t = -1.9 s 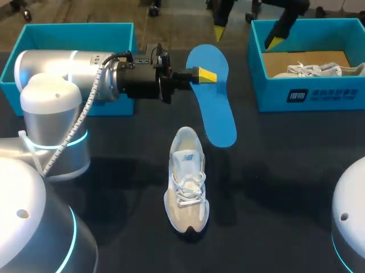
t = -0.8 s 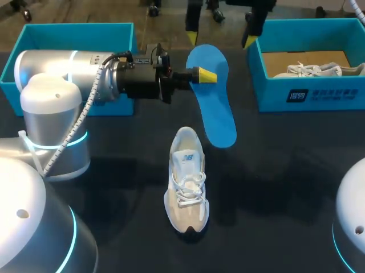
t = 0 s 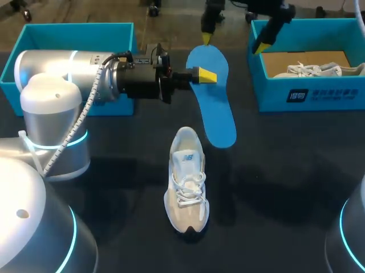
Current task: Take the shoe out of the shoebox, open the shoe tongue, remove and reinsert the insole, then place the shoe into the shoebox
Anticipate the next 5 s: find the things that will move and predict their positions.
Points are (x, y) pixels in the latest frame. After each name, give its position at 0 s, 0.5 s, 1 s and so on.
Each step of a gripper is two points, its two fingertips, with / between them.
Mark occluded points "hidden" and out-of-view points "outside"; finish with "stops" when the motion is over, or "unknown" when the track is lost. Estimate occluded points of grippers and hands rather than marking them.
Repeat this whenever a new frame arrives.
blue and black insole: (213, 94) (213, 94) (213, 94) (213, 94) (213, 94) (213, 94) (213, 94) (212, 91) (210, 76) (208, 62) (204, 55)
robot's left gripper: (216, 80)/(216, 79) (216, 80)/(216, 79) (216, 80)/(216, 79) (216, 80)/(216, 79) (216, 80)/(216, 79) (216, 80)/(216, 79) (216, 80)/(216, 79) (217, 79)/(217, 79) (214, 69)/(214, 68) (214, 64)/(214, 64) (209, 61)/(209, 62)
robot's right gripper: (208, 45)/(251, 53) (221, 44)/(260, 57) (234, 47)/(267, 66) (246, 51)/(271, 73) (256, 57)/(273, 84) (264, 64)/(271, 92) (272, 67)/(274, 96) (275, 67)/(274, 96) stops

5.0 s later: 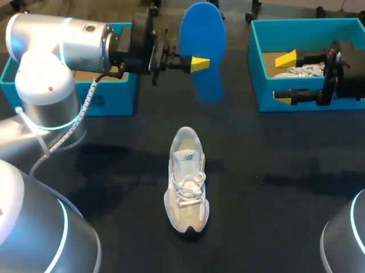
blue and black insole: (204, 54) (202, 57) (201, 66) (204, 75) (210, 79) (221, 76) (232, 73) (238, 73) (239, 76) (244, 69) (240, 63)
robot's left gripper: (209, 61)/(209, 62) (210, 61)/(210, 62) (209, 65)/(209, 66) (210, 76)/(210, 77) (213, 77)/(213, 77) (225, 75)/(225, 75) (237, 70)/(237, 71) (244, 70)/(244, 71) (244, 64)/(244, 71) (222, 51)/(223, 84) (192, 58)/(194, 94)
robot's right gripper: (275, 66)/(274, 94) (275, 66)/(273, 94) (275, 66)/(273, 94) (275, 66)/(274, 94) (266, 71)/(265, 99) (246, 75)/(247, 98) (241, 78)/(241, 89) (238, 82)/(238, 86) (236, 84)/(236, 85) (240, 80)/(240, 81) (239, 76)/(239, 77)

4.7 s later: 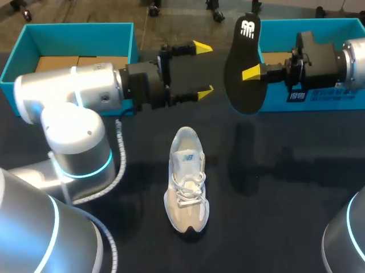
blue and black insole: (245, 67) (238, 61) (230, 55) (225, 51) (225, 51) (222, 52) (205, 59) (205, 59) (204, 62) (203, 66) (202, 68)
robot's left gripper: (212, 52)/(213, 86) (182, 64)/(184, 100) (166, 87)/(167, 121) (161, 93)/(157, 126) (162, 92)/(158, 125) (156, 107)/(149, 138) (157, 123)/(152, 152) (157, 129)/(152, 157) (158, 131)/(154, 159) (162, 134)/(158, 162) (163, 135)/(160, 163)
robot's right gripper: (242, 78)/(243, 79) (236, 77)/(236, 77) (228, 73)/(227, 73) (224, 70)/(223, 70) (224, 70)/(224, 70) (222, 72)/(222, 72) (205, 82)/(205, 82) (205, 83)/(204, 82) (205, 83)/(205, 83) (201, 92)/(201, 92) (201, 92)/(201, 92)

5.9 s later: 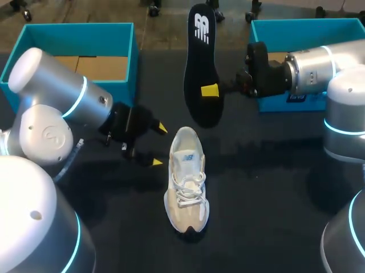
blue and black insole: (202, 68) (198, 73) (194, 77) (193, 78) (192, 77) (192, 76) (194, 86) (196, 97) (195, 99) (190, 98) (186, 108)
robot's right gripper: (202, 92)/(201, 92) (201, 94)/(201, 93) (192, 101)/(192, 101) (191, 102)/(191, 101) (191, 102)/(191, 101) (192, 100)/(191, 99) (186, 115)/(186, 115) (191, 123)/(191, 122) (196, 123)/(196, 122) (188, 117)/(188, 117) (183, 127)/(183, 127)

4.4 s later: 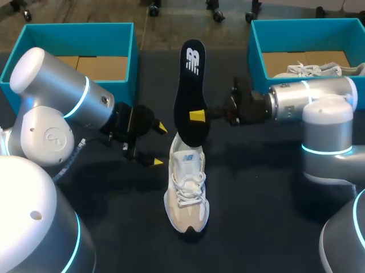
blue and black insole: (192, 96) (186, 106) (184, 113) (183, 116) (185, 119) (185, 131) (186, 136) (186, 138) (185, 139) (185, 139) (185, 142)
robot's right gripper: (190, 116)/(190, 116) (184, 125)/(184, 125) (182, 133)/(182, 132) (180, 134)/(180, 133) (182, 136)/(183, 136) (183, 151)/(183, 151) (185, 153)/(185, 153) (186, 159)/(186, 159) (183, 156)/(183, 154) (183, 147)/(183, 143) (184, 142)/(184, 141)

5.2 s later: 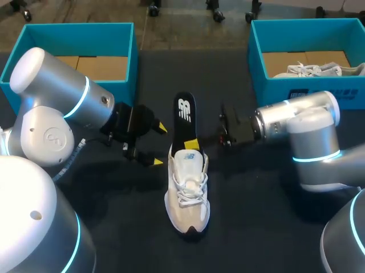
blue and black insole: (186, 144) (186, 150) (185, 150) (186, 154) (187, 159) (187, 162) (186, 164) (186, 171) (187, 173) (188, 173) (188, 176)
robot's right gripper: (185, 146)/(185, 146) (185, 154)/(185, 154) (182, 146)/(182, 144) (183, 145)/(183, 145) (184, 155)/(184, 155) (182, 153)/(183, 152) (184, 144)/(185, 143) (185, 155)/(185, 155) (183, 156)/(184, 155) (184, 142)/(185, 141) (187, 147)/(187, 147)

